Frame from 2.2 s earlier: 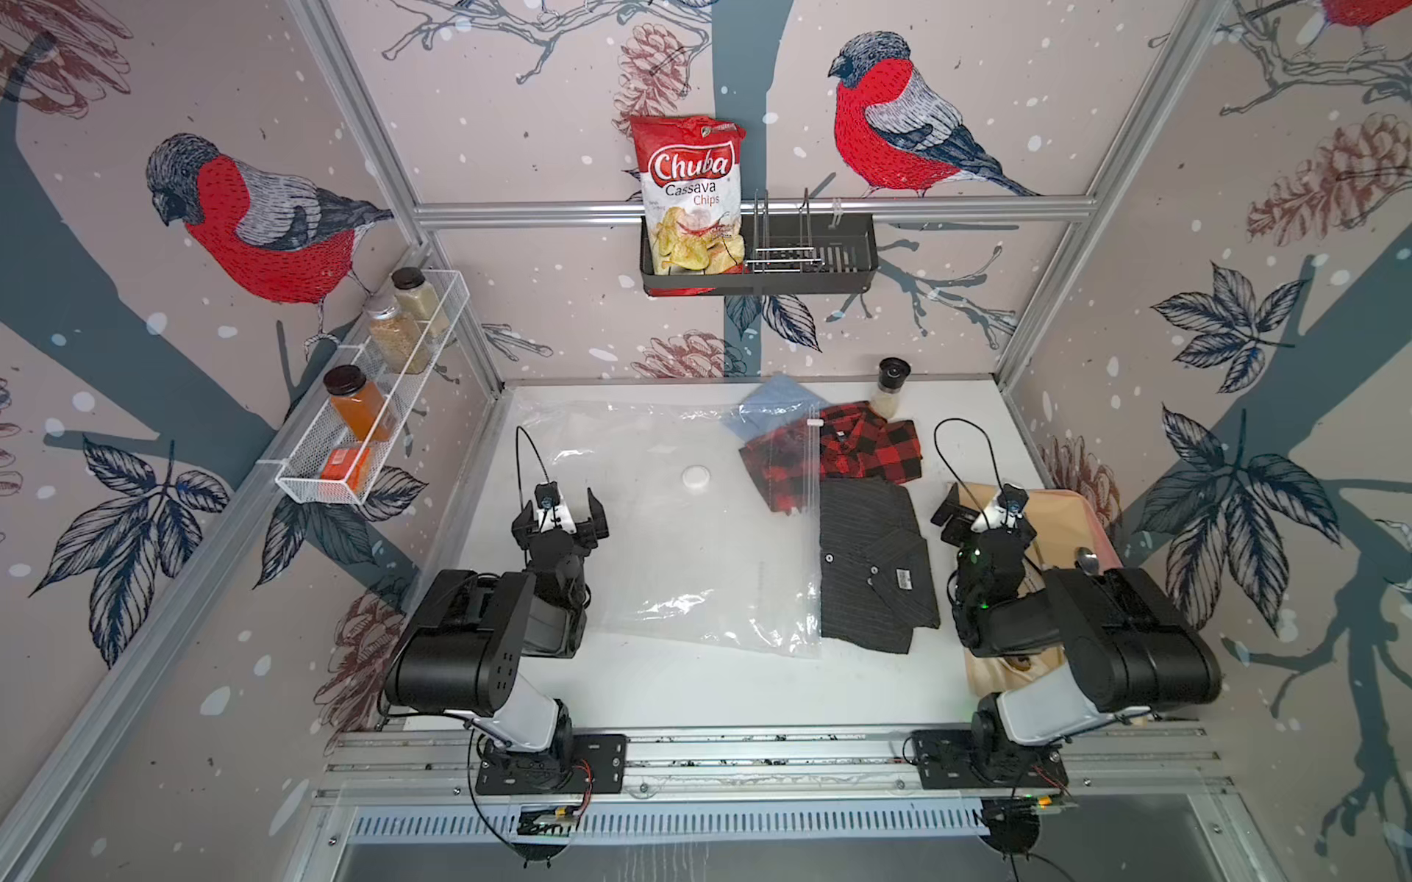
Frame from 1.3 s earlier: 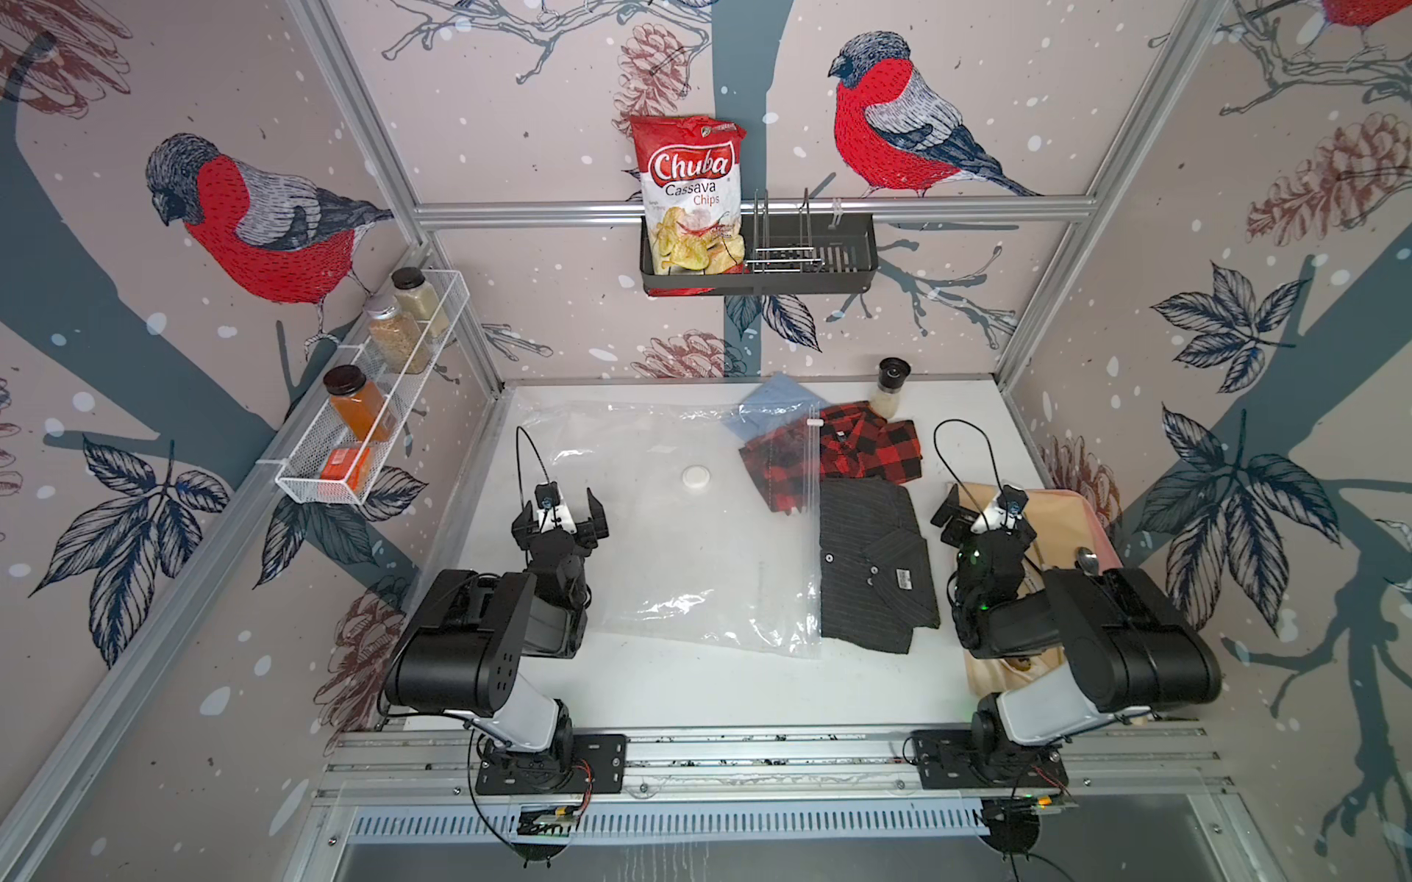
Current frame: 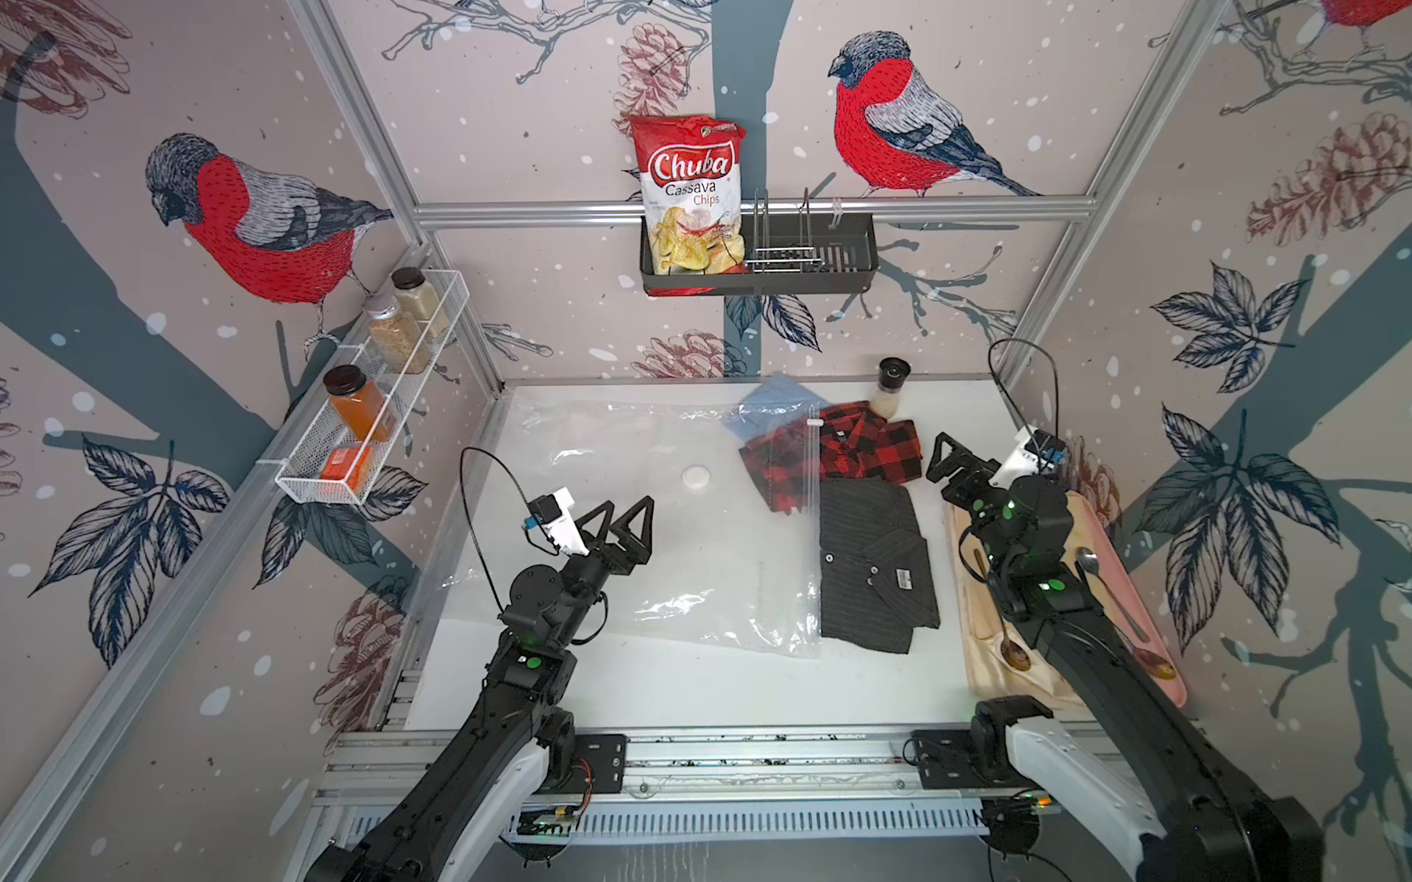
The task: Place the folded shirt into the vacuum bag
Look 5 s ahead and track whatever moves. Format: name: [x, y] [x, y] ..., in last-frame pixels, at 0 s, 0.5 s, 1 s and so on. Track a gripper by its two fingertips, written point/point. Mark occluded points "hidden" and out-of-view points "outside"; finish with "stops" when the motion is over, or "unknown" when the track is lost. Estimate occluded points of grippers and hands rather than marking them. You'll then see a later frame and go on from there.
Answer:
dark grey folded shirt: [876, 564] [876, 564] [877, 563] [881, 561] [887, 558] [887, 558] [890, 561] [894, 564] [905, 571] stops
red plaid shirt: [832, 452] [832, 452] [834, 450] [852, 445] [893, 440] [908, 443] stops
light blue folded cloth: [774, 408] [774, 408] [779, 407] [798, 402] [840, 395] [865, 395] stops
shaker jar with black lid: [889, 388] [889, 388] [893, 387] [911, 383] [951, 374] [971, 373] stops
robot's left gripper: [612, 504]/[649, 500] [631, 515]/[666, 502] [651, 536]/[691, 523] [647, 541]/[688, 528] [647, 540]/[688, 527] [660, 530]/[702, 519] [694, 540]/[739, 539] [712, 538]/[760, 538] [750, 544]/[798, 551] [711, 554]/[762, 558] [710, 556]/[761, 557]
robot's right gripper: [943, 437]/[989, 462] [904, 421]/[927, 442] [830, 428]/[848, 443] [862, 429]/[873, 438] [907, 427]/[917, 438] [907, 417]/[926, 435] [839, 496]/[867, 508] [857, 568]/[886, 583] [862, 504]/[878, 514] [835, 489]/[842, 494] [820, 498]/[826, 502]

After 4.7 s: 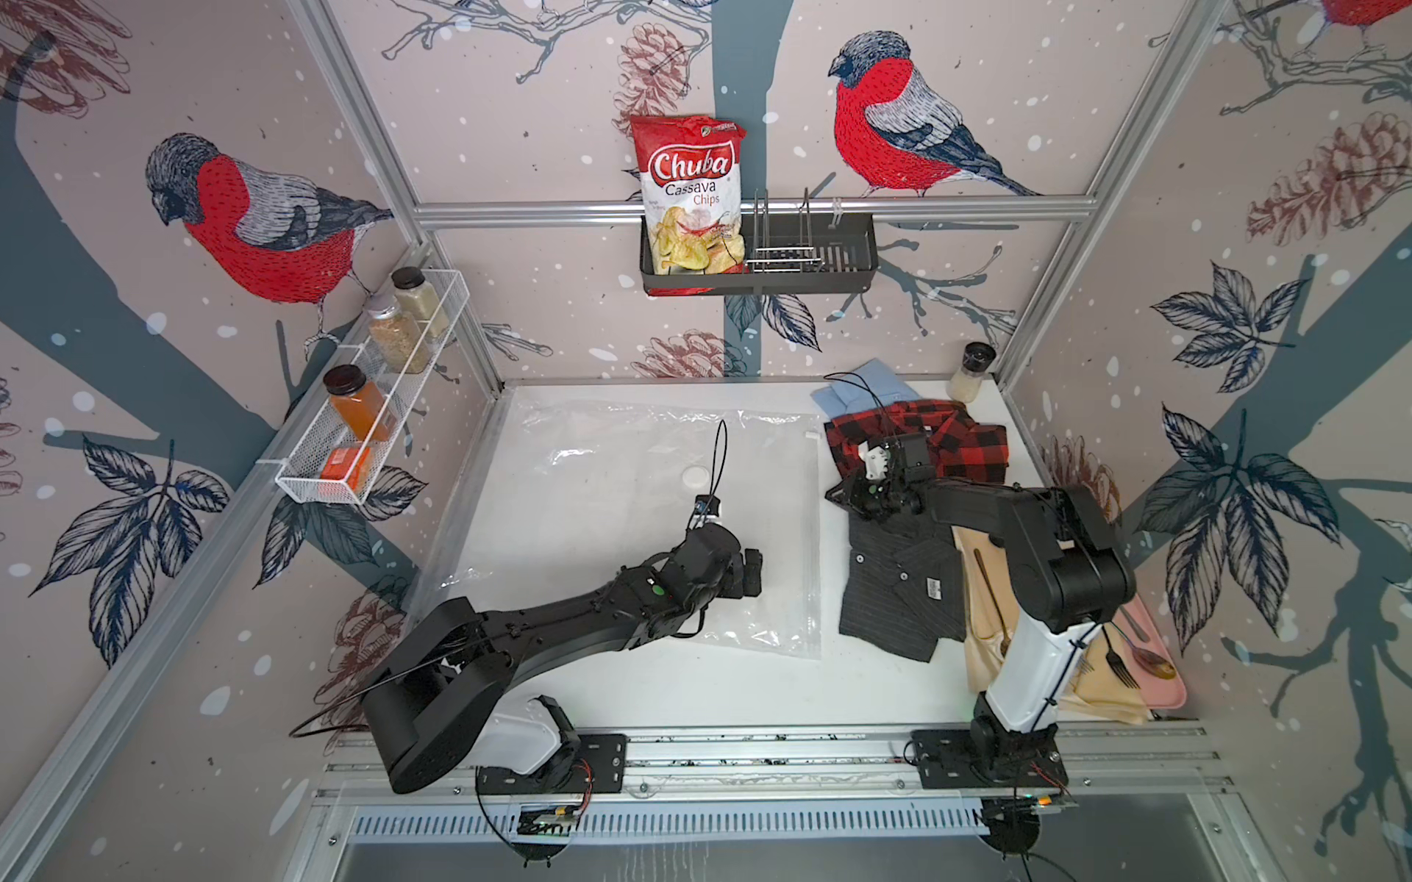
robot's left gripper: [709, 555]/[760, 557] [712, 557]/[762, 559] [731, 554]/[780, 558] [753, 541]/[804, 549] [761, 535]/[806, 547] [756, 528]/[791, 535] [762, 531]/[805, 543] [760, 535]/[795, 548] [772, 533]/[774, 534] [752, 524]/[754, 524] [746, 522]/[748, 522]
robot's right gripper: [825, 496]/[832, 500] [817, 496]/[823, 500] [810, 494]/[819, 501] [800, 498]/[810, 505] [799, 499]/[808, 505] [805, 500]/[814, 506] [818, 506]/[824, 511] [821, 504]/[830, 510] [813, 506]/[823, 513] [785, 507]/[799, 514] [784, 487]/[793, 491]

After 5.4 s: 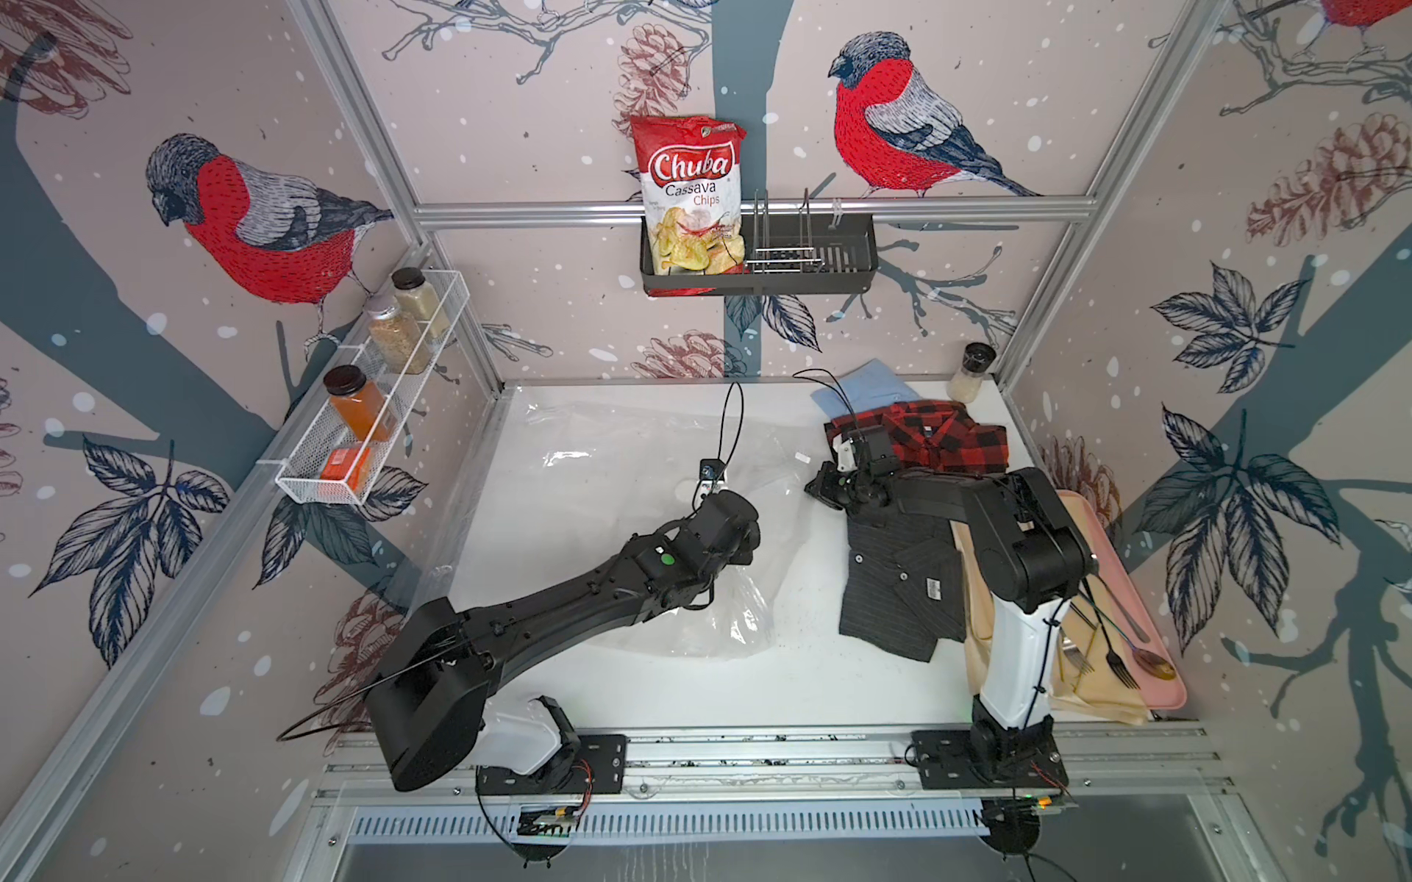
dark grey folded shirt: [905, 571] [905, 571] [905, 571] [905, 571] [905, 571] [905, 571] [903, 571] [908, 578] [891, 571] [845, 562] [841, 567]
robot's left gripper: [730, 519]/[732, 519] [716, 530]/[736, 531] [727, 531]/[728, 531] [726, 531]/[728, 531] [736, 524]/[738, 524] [754, 537]/[755, 537] [759, 542]/[760, 542] stops
robot's right gripper: [805, 488]/[808, 490] [784, 485]/[785, 486] [795, 487]/[796, 487] [799, 477]/[812, 484] [845, 488]/[864, 493] [841, 492]/[863, 496] [832, 506]/[860, 509] [855, 514]/[857, 514] [847, 504]/[849, 504] [805, 492]/[806, 493] [785, 505]/[786, 506]

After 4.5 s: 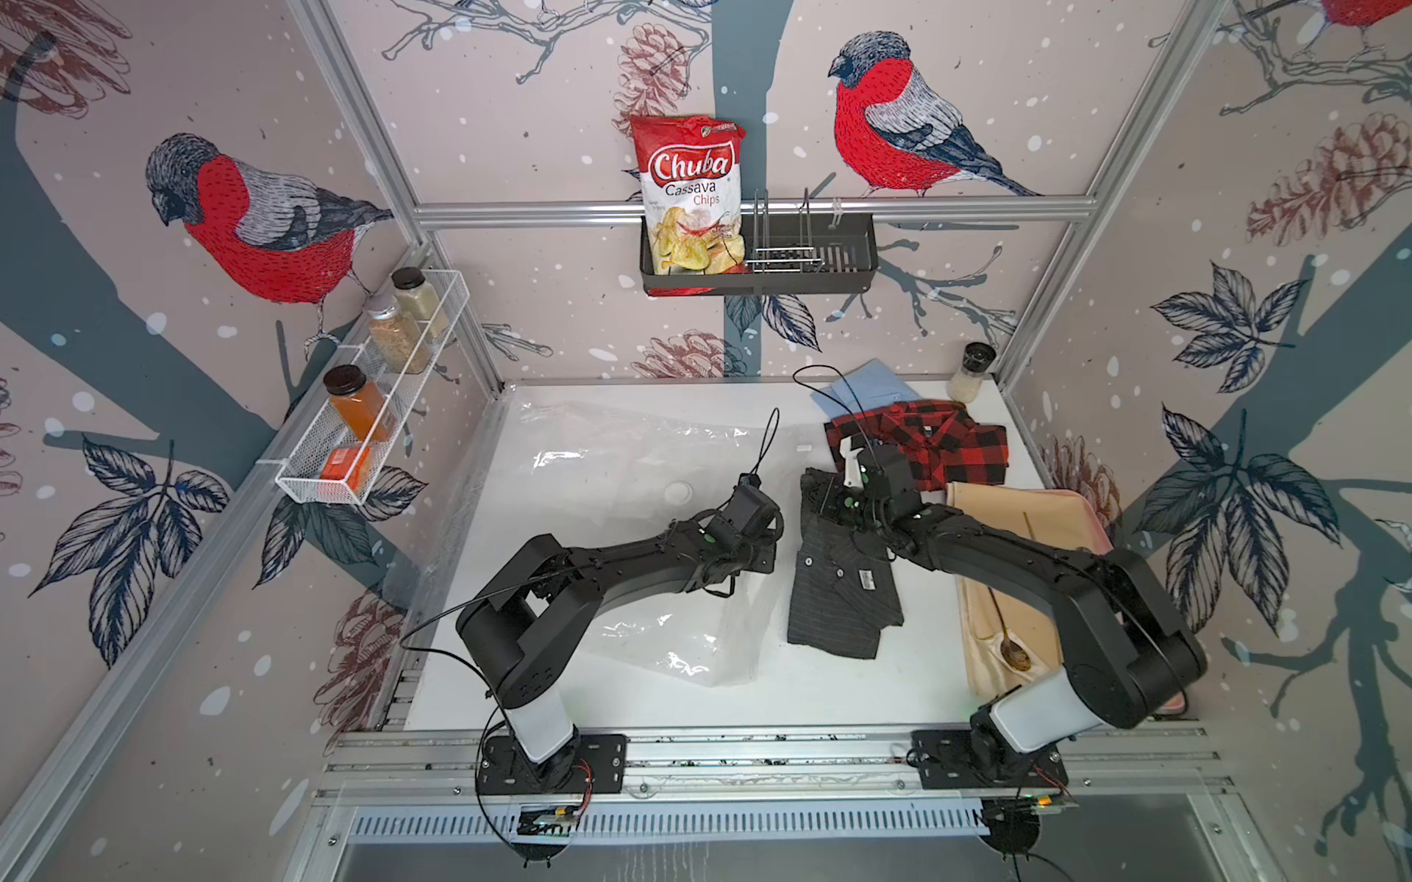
robot's right gripper: [805, 492]/[806, 493] [785, 505]/[786, 506] [788, 511]/[789, 512] [786, 498]/[787, 499] [785, 487]/[801, 497] [791, 538]/[805, 541] [769, 596]/[774, 597] [763, 609]/[771, 610] [792, 601]/[811, 600] [789, 616]/[815, 611] [785, 614]/[806, 610]

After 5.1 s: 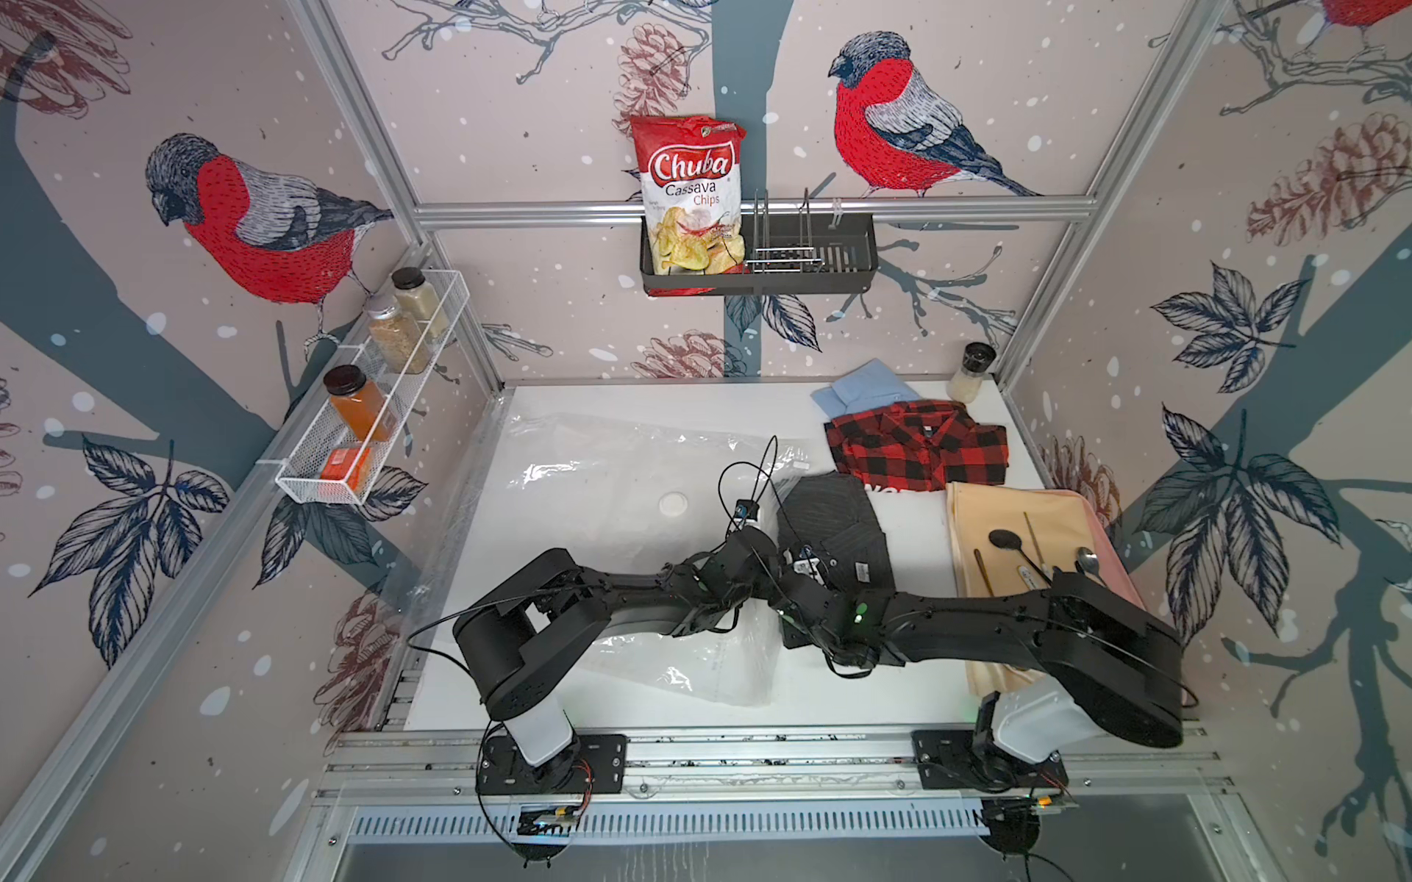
dark grey folded shirt: [836, 560] [833, 560] [829, 562] [825, 564] [824, 564] [824, 564] [828, 564] [824, 566] [805, 569] stops
robot's right gripper: [789, 612]/[800, 610] [805, 601]/[807, 601] [785, 599]/[786, 599] [769, 605]/[785, 606] [780, 601]/[789, 602] [782, 580]/[800, 583] [879, 566]/[903, 583] [856, 593]/[866, 599] [820, 589]/[822, 590] [795, 589]/[814, 600] [863, 553]/[895, 578]

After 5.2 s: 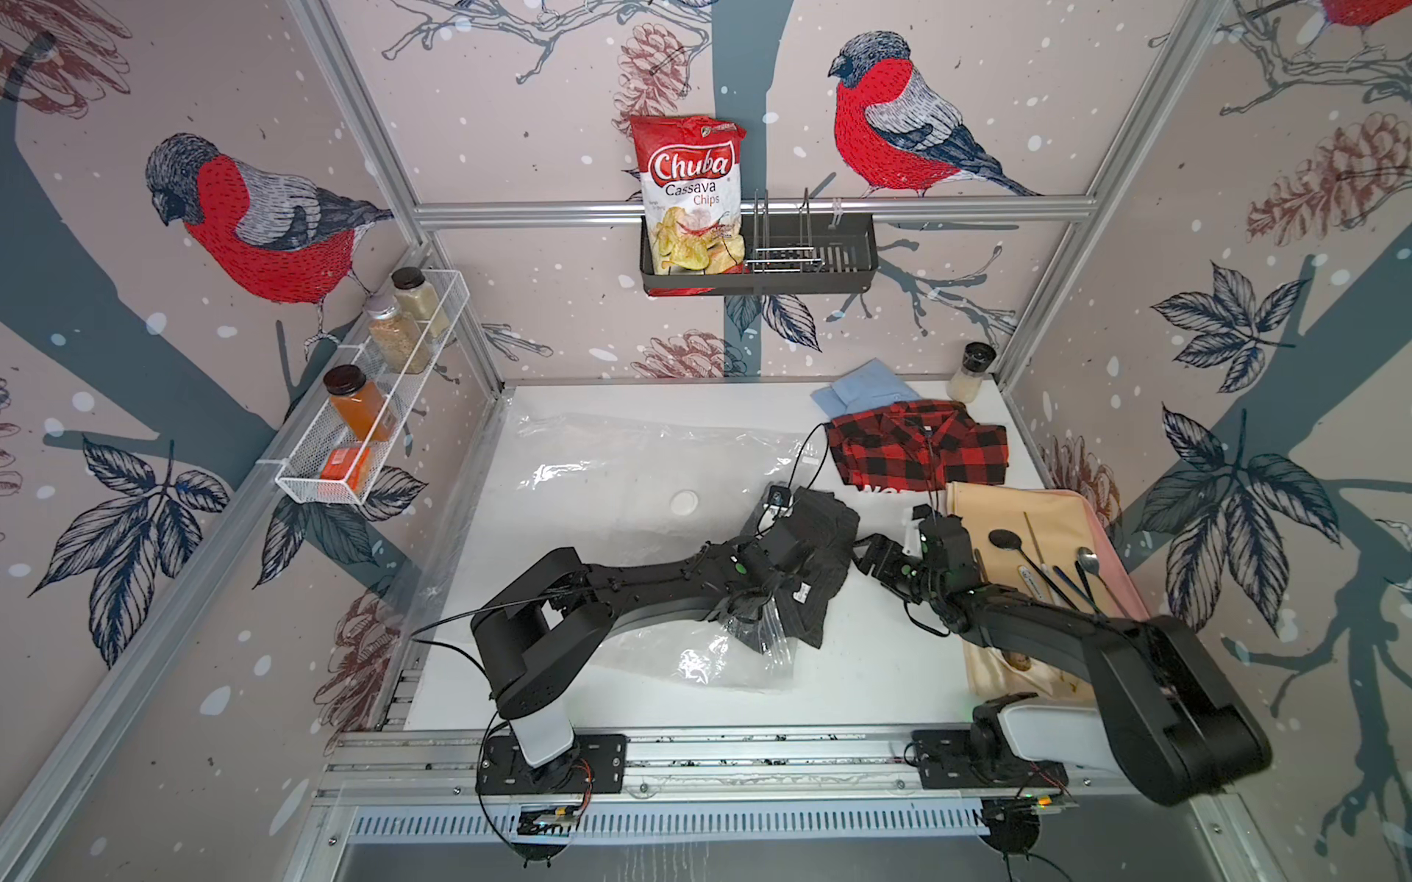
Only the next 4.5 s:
dark grey folded shirt: [794, 569] [777, 562] [751, 549] [746, 549] [723, 553] [699, 548] [677, 540] [654, 525] [634, 515] [611, 512]
clear vacuum bag: [633, 549] [635, 549] [641, 549] [644, 547] [648, 545] [653, 543] [657, 540] stops
robot's left gripper: [782, 547]/[783, 548] [786, 546]/[787, 547] [793, 541]/[795, 542] [791, 533]/[792, 533] [794, 525]/[795, 525] [798, 516]/[799, 516] [802, 503]/[804, 503] [815, 501]/[817, 501] stops
robot's right gripper: [847, 549]/[874, 567] [810, 535]/[812, 536] [789, 526]/[791, 527] [789, 541]/[801, 551] [765, 553]/[766, 554] [730, 534]/[731, 536] [714, 528]/[715, 529] [690, 510]/[691, 511] [667, 494]/[668, 496] [645, 494]/[646, 495]

